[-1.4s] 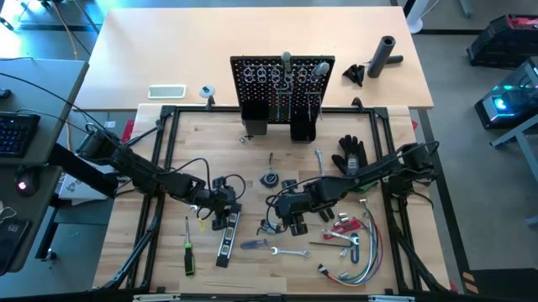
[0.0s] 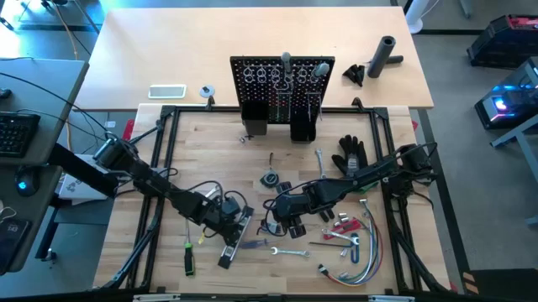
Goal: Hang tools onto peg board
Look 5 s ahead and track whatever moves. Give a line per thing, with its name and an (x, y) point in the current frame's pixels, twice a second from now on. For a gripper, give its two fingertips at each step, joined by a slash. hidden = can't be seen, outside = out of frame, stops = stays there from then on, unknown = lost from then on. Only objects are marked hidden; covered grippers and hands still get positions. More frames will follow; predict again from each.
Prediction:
black and silver spirit level: (236, 237) (230, 223) (223, 209) (218, 198) (218, 198) (218, 198) (219, 197) (227, 188) (237, 172) (240, 146) (238, 125)
robot's left gripper: (235, 217)/(240, 227) (238, 196)/(241, 207) (231, 181)/(236, 191) (220, 179)/(227, 188) (216, 174)/(230, 183) (217, 177)/(230, 185) (223, 179)/(229, 184) (240, 176)/(245, 182) (251, 155)/(256, 162) (247, 127)/(252, 136) (233, 100)/(241, 109)
robot's right gripper: (278, 220)/(275, 210) (277, 220)/(275, 210) (275, 220)/(272, 210) (275, 220)/(272, 210) (275, 220)/(272, 210) (274, 220)/(271, 210) (275, 221)/(272, 210) (275, 220)/(272, 210) (273, 214)/(270, 203) (271, 199)/(269, 186) (275, 195)/(274, 182)

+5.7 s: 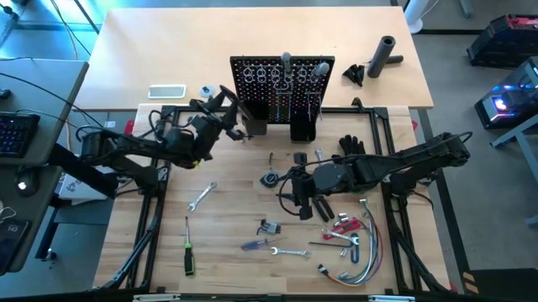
black and silver spirit level: (238, 104) (241, 96) (244, 98) (246, 101) (247, 103) (248, 104) (248, 106) (250, 109) (250, 111) (252, 112) (258, 111)
robot's left gripper: (228, 90)/(237, 97) (233, 83)/(242, 89) (238, 86)/(247, 92) (239, 85)/(248, 91) (241, 86)/(250, 92) (242, 88)/(250, 94) (239, 88)/(248, 94) (245, 93)/(253, 100) (247, 97)/(255, 103) (249, 101)/(260, 110) (249, 104)/(262, 115)

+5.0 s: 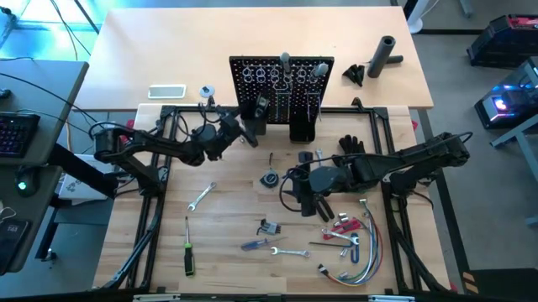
robot's left gripper: (249, 104)/(262, 115) (245, 107)/(258, 119) (242, 122)/(253, 136) (249, 161)/(254, 177) (258, 189)/(259, 205) (255, 203)/(254, 219) (251, 209)/(251, 226) (242, 208)/(241, 225) (230, 204)/(229, 220) stops
robot's right gripper: (284, 190)/(283, 179) (294, 190)/(294, 179) (303, 194)/(304, 183) (298, 212)/(297, 202) (296, 228)/(295, 217) (290, 238)/(290, 227) (280, 249)/(279, 237) (264, 246)/(260, 236) (258, 253)/(252, 244) (259, 244)/(254, 235) (257, 241)/(254, 234)

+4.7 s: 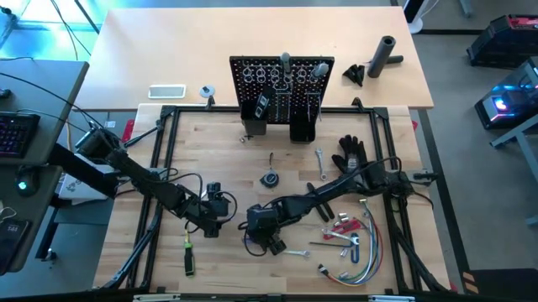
blue-handled screwdriver: (260, 239) (260, 238) (259, 228) (255, 208) (250, 188) (250, 177) (251, 169) (250, 160) (250, 159) (250, 157) (250, 154)
robot's left gripper: (231, 203)/(230, 219) (233, 200)/(232, 216) (233, 189)/(235, 206) (222, 159)/(226, 179) (218, 155)/(222, 177) (222, 137)/(228, 158) (221, 126)/(229, 144) (228, 137)/(234, 157) (230, 142)/(233, 165) (242, 141)/(245, 164) (243, 146)/(245, 157)
robot's right gripper: (258, 243)/(253, 234) (257, 240)/(255, 236) (254, 234)/(251, 230) (252, 209)/(250, 204) (245, 194)/(244, 187) (246, 177)/(246, 170) (246, 171)/(245, 164) (244, 164)/(244, 158) (244, 163)/(243, 156) (244, 161)/(243, 154) (244, 157)/(243, 150)

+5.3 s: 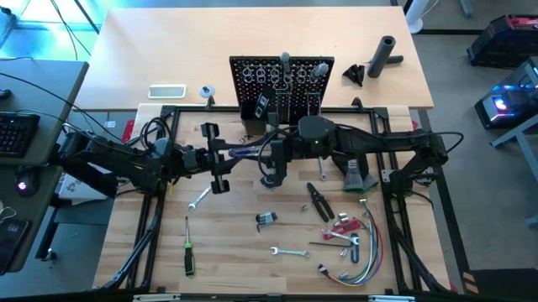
blue-handled screwdriver: (250, 152) (248, 129) (248, 95) (250, 71) (254, 59) (256, 49) (256, 49) (259, 51) (266, 58) stops
robot's left gripper: (243, 147)/(244, 155) (244, 129)/(246, 136) (240, 81)/(244, 89) (264, 51)/(267, 58) (257, 33)/(260, 40) (262, 41)/(265, 47) (260, 38)/(264, 44) (260, 40)/(263, 46) (268, 47)/(271, 53) stops
robot's right gripper: (244, 154)/(244, 147) (255, 142)/(257, 128) (272, 153)/(275, 139) (285, 173)/(287, 160) (291, 183)/(292, 170) stops

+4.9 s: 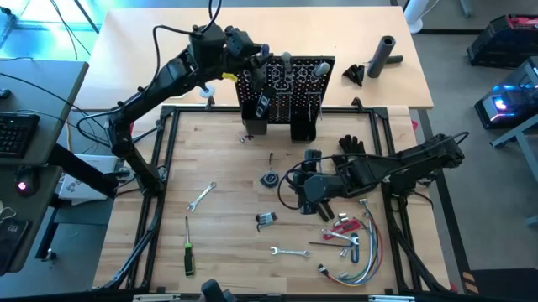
blue-handled screwdriver: (265, 57) (263, 64) stops
green and black screwdriver: (188, 251) (188, 251) (188, 251) (188, 251) (188, 251) hidden hidden hidden hidden (235, 135) (224, 94)
robot's left gripper: (266, 46)/(270, 53) (265, 45)/(271, 54) (244, 40)/(254, 54) (215, 130)/(216, 146) (198, 198)/(193, 213) (194, 236)/(185, 249) (193, 248)/(182, 258) (203, 250)/(199, 256) (229, 224)/(226, 230) (247, 161)/(248, 168) (215, 80)/(221, 88)

